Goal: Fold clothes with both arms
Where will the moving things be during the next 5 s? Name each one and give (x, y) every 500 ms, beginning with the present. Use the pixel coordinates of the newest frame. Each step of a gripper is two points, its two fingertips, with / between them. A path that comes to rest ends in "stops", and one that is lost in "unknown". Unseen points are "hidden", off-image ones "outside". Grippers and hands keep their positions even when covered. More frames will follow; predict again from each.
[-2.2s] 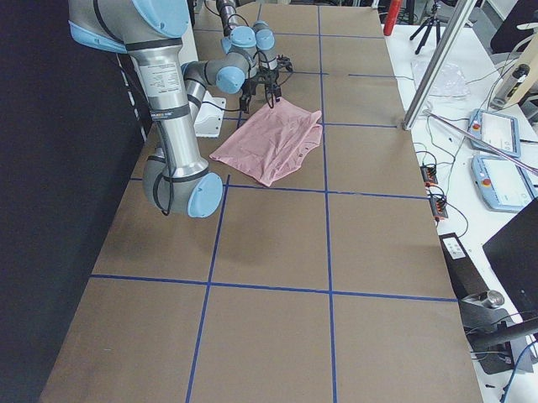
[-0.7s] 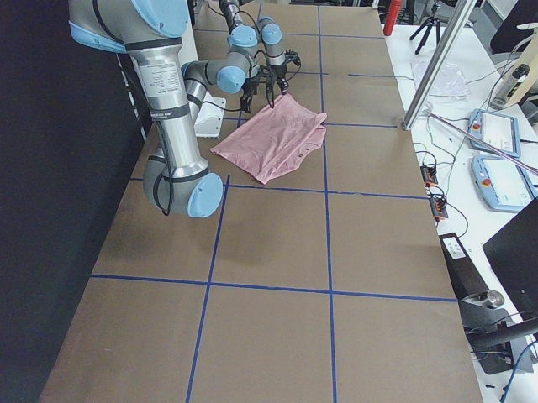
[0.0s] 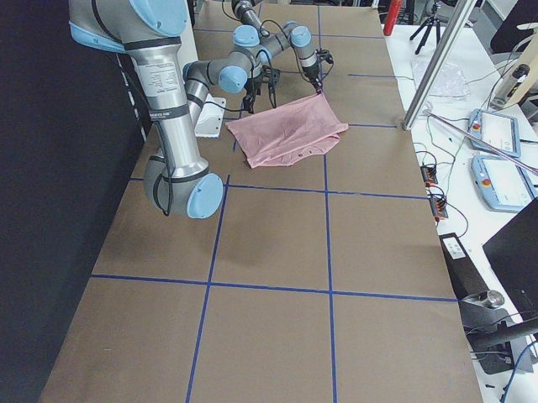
pink shirt: (288, 132) (299, 130) (309, 128) stops
robot's left gripper: (317, 95)/(317, 95) (342, 99)/(342, 99) (357, 104)/(357, 104) (358, 98)/(362, 104) (339, 85)/(344, 92) (302, 80)/(307, 87) (274, 91)/(280, 100) (262, 94)/(269, 104) (257, 97)/(264, 107) (258, 99)/(263, 106) (261, 103)/(261, 104)
robot's right gripper: (258, 96)/(251, 113) (261, 98)/(254, 115) (262, 99)/(256, 116) (264, 101)/(257, 117) stops

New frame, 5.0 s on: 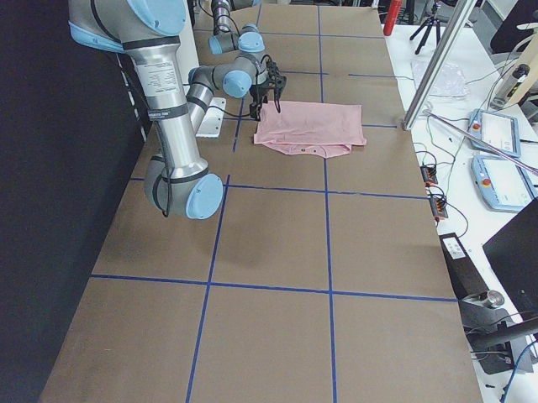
robot's right gripper: (265, 104)/(259, 120) (266, 108)/(259, 124) (267, 114)/(258, 127) (273, 124)/(262, 136) (271, 130)/(260, 141) (269, 132)/(258, 142) (267, 133)/(256, 143) (264, 137)/(259, 142) (265, 136)/(260, 141) (263, 137)/(262, 138) (263, 133)/(262, 134)

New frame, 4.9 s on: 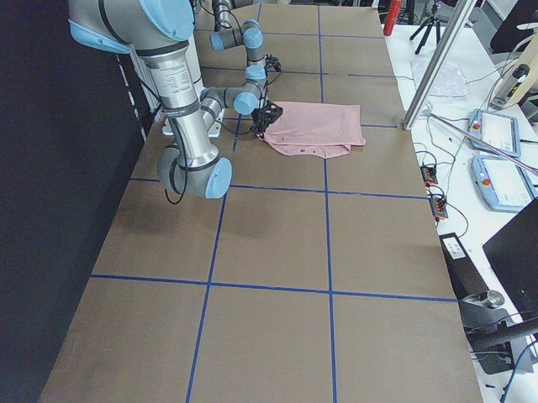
pink shirt: (310, 128) (304, 125) (297, 122) (293, 122) (289, 123) (292, 124) (296, 125) (300, 125) (306, 126) stops
robot's left gripper: (263, 99)/(263, 100) (259, 96)/(259, 96) (245, 87)/(245, 87) (236, 82)/(236, 83) (252, 84)/(252, 84) (268, 87)/(268, 88) (277, 86)/(277, 86) (301, 87)/(301, 87) (324, 84)/(326, 86) (325, 76)/(332, 82) (335, 50)/(339, 56)
robot's right gripper: (263, 135)/(262, 135) (262, 130)/(261, 131) (250, 121)/(249, 122) (238, 116)/(238, 117) (255, 118)/(254, 118) (267, 121)/(267, 122) (275, 120)/(274, 121) (304, 119)/(303, 120) (336, 120)/(333, 125) (355, 117)/(346, 131) (369, 138)/(363, 156)

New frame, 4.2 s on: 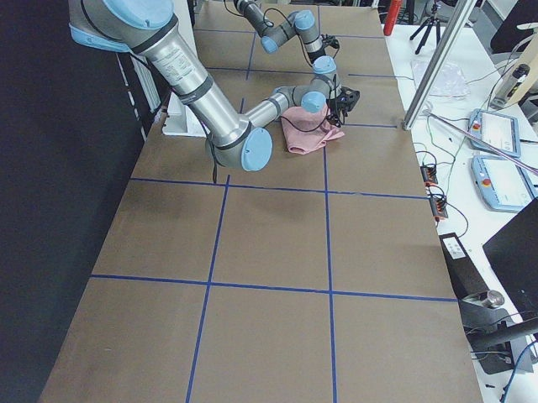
robot's left gripper: (324, 82)/(329, 86) (330, 68)/(336, 74) (337, 31)/(339, 38) outside/(332, 4) outside outside/(311, 3) outside/(301, 4) stops
robot's right gripper: (344, 117)/(339, 126) (361, 121)/(354, 137) (369, 160)/(367, 180) (352, 219)/(357, 244) (328, 229)/(332, 257) (316, 233)/(318, 261) (308, 246)/(307, 275) stops

